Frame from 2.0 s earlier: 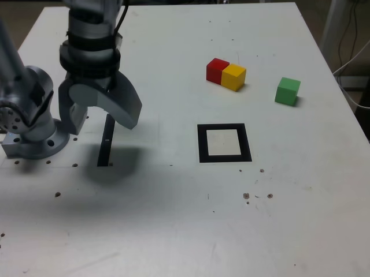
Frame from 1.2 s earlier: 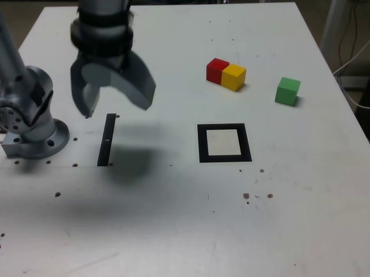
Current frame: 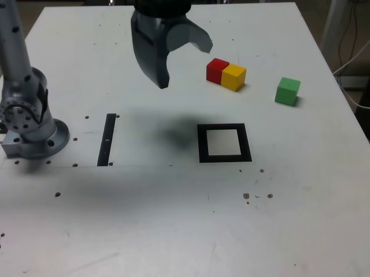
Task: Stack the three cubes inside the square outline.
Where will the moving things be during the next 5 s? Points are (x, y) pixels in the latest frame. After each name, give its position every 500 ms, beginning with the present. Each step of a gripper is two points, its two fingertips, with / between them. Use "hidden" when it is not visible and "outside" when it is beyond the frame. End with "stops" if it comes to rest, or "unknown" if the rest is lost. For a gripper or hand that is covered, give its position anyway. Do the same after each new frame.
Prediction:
red cube: (218, 71) (218, 71) (218, 71) (218, 71) (218, 71) (218, 71) (218, 71) (218, 71) (217, 72) (214, 67) (219, 51)
gripper: (201, 66)/(158, 80) (217, 50)/(183, 66) (216, 61)/(188, 73) (224, 65)/(201, 77) (225, 67)/(203, 78) (224, 68)/(206, 78) (227, 69)/(210, 80) (220, 72)/(206, 80) (219, 74)/(209, 79) (213, 68)/(206, 72) (223, 54)/(211, 55)

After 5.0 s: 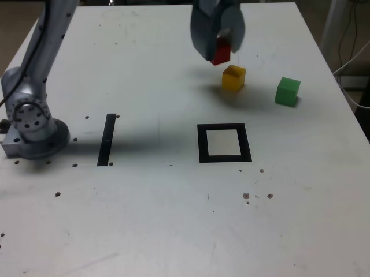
red cube: (219, 51) (220, 84) (221, 116) (219, 133) stops
gripper: (223, 54)/(211, 55) (224, 99)/(209, 97) (225, 127)/(210, 125) (227, 137)/(210, 136) (248, 140)/(210, 134) (255, 129)/(206, 121) (253, 75)/(205, 64) (251, 86)/(211, 67) (257, 99)/(225, 81) (241, 91)/(223, 80) (235, 85)/(227, 80)

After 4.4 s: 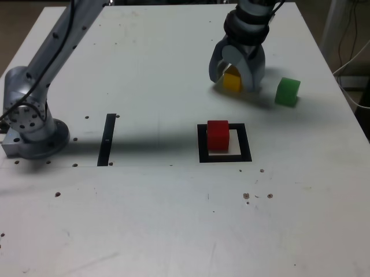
yellow cube: (234, 79) (234, 75) (235, 70) (228, 68) (214, 83) (215, 101) (216, 116) (218, 117) (220, 119) stops
gripper: (243, 91)/(225, 80) (234, 86)/(226, 81) (236, 79)/(231, 76) (232, 69)/(227, 67) (209, 97)/(203, 94) (209, 106)/(203, 104) (211, 122)/(205, 121) (230, 132)/(206, 126) (253, 130)/(203, 118) (268, 117)/(214, 105) (307, 98)/(258, 77)

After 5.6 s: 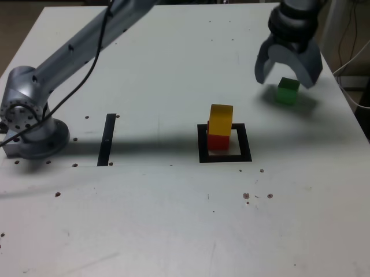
green cube: (287, 91) (287, 91) (286, 92) (284, 87) (273, 76) (233, 58) (218, 79) (216, 93) (215, 95) (218, 101) (221, 105)
gripper: (312, 96)/(272, 78) (299, 104)/(271, 90) (281, 100)/(275, 97) (279, 100)/(274, 98) (280, 82)/(275, 80) (239, 66)/(232, 64) (212, 97)/(204, 95) (213, 111)/(203, 108) (221, 113)/(203, 107) (227, 119)/(206, 113) (259, 131)/(207, 115)

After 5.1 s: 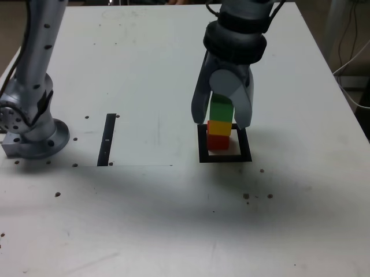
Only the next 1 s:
gripper: (259, 132)/(204, 116) (259, 118)/(203, 103) (204, 103)/(148, 84)

